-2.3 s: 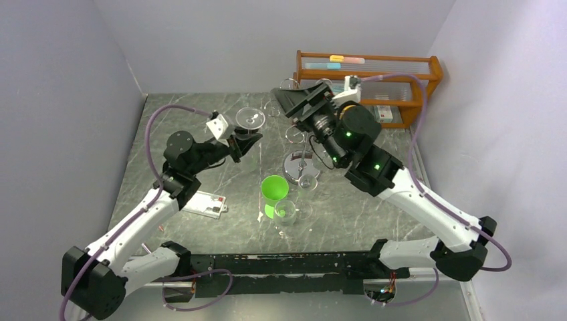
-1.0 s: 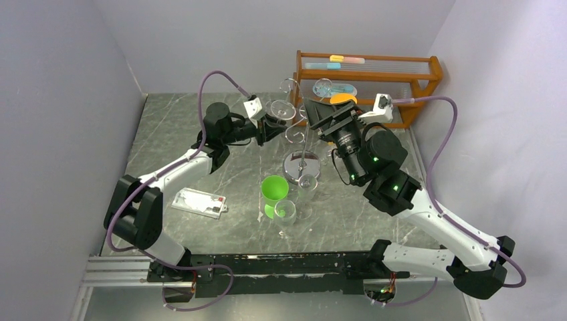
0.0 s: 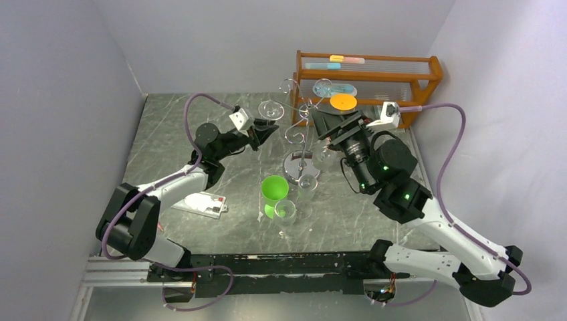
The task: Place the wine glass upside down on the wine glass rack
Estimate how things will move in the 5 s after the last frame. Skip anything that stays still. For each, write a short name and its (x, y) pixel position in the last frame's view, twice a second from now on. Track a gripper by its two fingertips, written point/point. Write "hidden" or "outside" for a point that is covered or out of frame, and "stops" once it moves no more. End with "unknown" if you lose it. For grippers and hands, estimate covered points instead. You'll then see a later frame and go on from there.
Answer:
clear wine glass: (306, 192) (306, 192) (306, 192) (306, 192) (305, 192) (304, 194) (313, 186) (298, 169) (266, 151) (236, 133) (222, 116)
robot's left gripper: (277, 123)/(278, 125) (269, 125)/(278, 139) (253, 132)/(269, 146) (246, 148)/(262, 155) (229, 145)/(247, 147) (225, 148)/(244, 148) (216, 144)/(236, 144) (204, 137)/(224, 135) (191, 128)/(212, 122) (190, 143)/(196, 132) (203, 126)/(198, 114)
robot's right gripper: (313, 109)/(323, 114) (324, 143)/(340, 143) (308, 172)/(322, 168) (298, 179)/(309, 175) (296, 183)/(304, 180) (298, 187)/(300, 186) (309, 181)/(309, 181) (329, 163)/(329, 163) (303, 147)/(303, 147) (256, 133)/(256, 133) (248, 125)/(248, 125)

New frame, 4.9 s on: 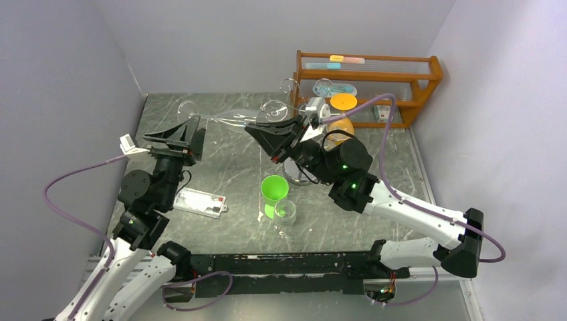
clear wine glass: (222, 116) (217, 116) (210, 114) (207, 106) (203, 98) (217, 87) (243, 85) (262, 95) (275, 106) (282, 107) (286, 105)
robot's left gripper: (202, 127)/(198, 115) (205, 114)/(202, 109) (199, 113)/(197, 111) (190, 107)/(190, 107) (189, 92)/(190, 92) (212, 79)/(213, 79) (246, 74)/(247, 75) (264, 90)/(265, 90) (278, 102)/(278, 103) (285, 104)/(285, 105) (290, 101)/(290, 102)
robot's right gripper: (248, 125)/(248, 125) (243, 127)/(243, 127) (235, 124)/(235, 124) (231, 136)/(240, 122) (258, 128)/(272, 114) (279, 130)/(289, 121) (277, 135)/(285, 126) (297, 139)/(304, 128) (304, 141)/(311, 130) stops

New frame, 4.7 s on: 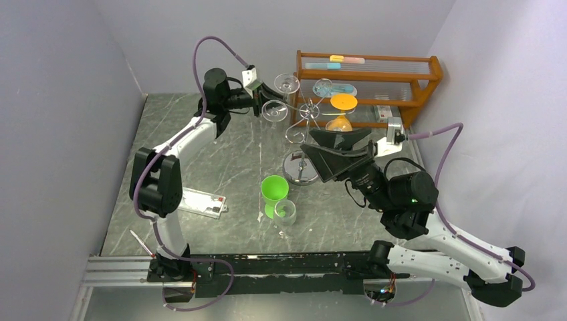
green plastic wine glass: (275, 194) (275, 194) (275, 194) (275, 194) (275, 194) (275, 194) (275, 194) (275, 194) (275, 194) (275, 194) (262, 178)
robot's left gripper: (288, 101)/(288, 102) (292, 104)/(293, 105) (293, 98)/(294, 99) (287, 100)/(288, 101) (277, 97)/(285, 110) (257, 104)/(270, 115) (225, 120)/(241, 117) (204, 129)/(224, 122) (197, 132)/(219, 122) (192, 136)/(212, 125) (190, 138)/(207, 126)
robot's right gripper: (303, 143)/(311, 129) (297, 140)/(307, 128) (297, 139)/(308, 127) (299, 137)/(310, 126) (304, 134)/(316, 126) (304, 137)/(320, 133) (286, 161)/(306, 152) (264, 183)/(281, 171) (254, 197)/(268, 187) (255, 198)/(264, 191) (251, 185)/(251, 185)

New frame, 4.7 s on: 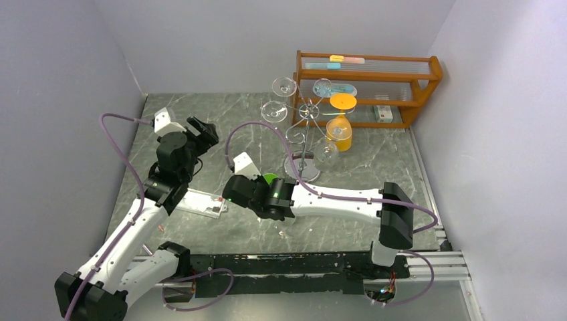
green plastic wine glass: (273, 192) (251, 164) (229, 136) (217, 125) (213, 126) (213, 120) (213, 119) (218, 125) (216, 126) (220, 127) (214, 124)
robot's left gripper: (193, 136)/(212, 125) (184, 138)/(198, 123) (172, 133)/(181, 120) (196, 124)/(197, 111) (193, 115)/(191, 111) (195, 99)/(195, 99) (207, 101)/(208, 102) (221, 117)/(222, 118) (217, 117)/(218, 117) (220, 118)/(220, 119) (216, 115)/(226, 125)
robot's right gripper: (259, 193)/(259, 193) (235, 172)/(235, 172) (224, 149)/(224, 149) (227, 141)/(227, 141) (224, 146)/(224, 146) (218, 161)/(232, 141) (237, 139)/(255, 121) (213, 123)/(227, 116) (230, 122)/(243, 119) (227, 114)/(233, 112) (222, 115)/(222, 115)

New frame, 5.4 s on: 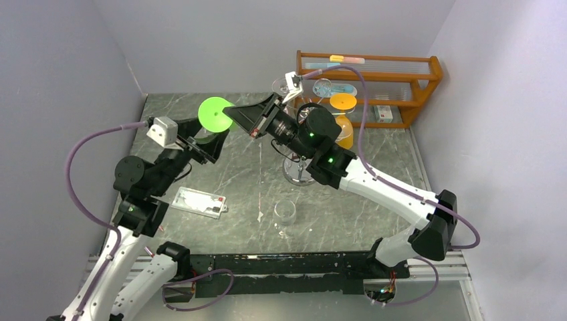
green plastic wine glass: (214, 117) (212, 119) (202, 125) (202, 119) (238, 77) (271, 46) (280, 40) (280, 38) (281, 39) (288, 37) (306, 44)
robot's left gripper: (207, 116)/(226, 128) (183, 123)/(199, 127) (203, 123)/(203, 123) (203, 116)/(204, 116) (237, 68)/(237, 68) (271, 41)/(271, 41) (276, 32)/(276, 32) (272, 27)/(272, 27) (272, 30)/(272, 30) (269, 50)/(268, 41) (242, 61)/(251, 56)
robot's right gripper: (225, 109)/(225, 109) (221, 111)/(221, 111) (216, 119)/(216, 119) (225, 113)/(238, 104) (274, 134)/(284, 124) (303, 134)/(312, 123) (293, 75)/(314, 78) (285, 32)/(302, 38) (281, 36)/(281, 36) (288, 38)/(288, 38) (307, 43)/(307, 43)

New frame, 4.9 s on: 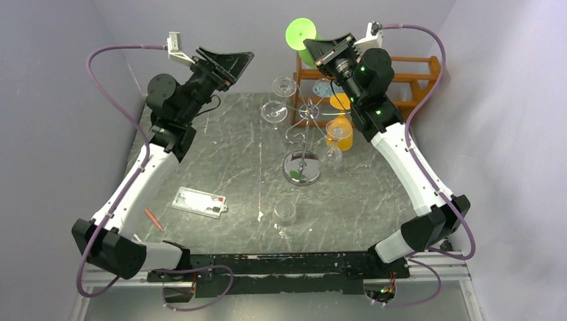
green plastic wine glass: (306, 42) (305, 60) (306, 78) (308, 87) (313, 89) (320, 95) (321, 97) stops
robot's left gripper: (244, 59)/(252, 54) (214, 86)/(232, 83) (208, 94)/(228, 91) (207, 97)/(227, 94) (208, 99)/(228, 96) (208, 99)/(228, 96) (212, 101)/(232, 98) (217, 103)/(236, 104) (217, 111)/(236, 114) (228, 139)/(246, 147) (257, 174)/(271, 187)
robot's right gripper: (307, 41)/(307, 41) (306, 62)/(306, 62) (307, 71)/(307, 71) (308, 77)/(308, 77) (314, 78)/(314, 78) (319, 83)/(319, 83) (332, 81)/(332, 81) (323, 78)/(324, 80) (319, 78)/(326, 90) (326, 97)/(336, 104) (324, 154)/(335, 150)

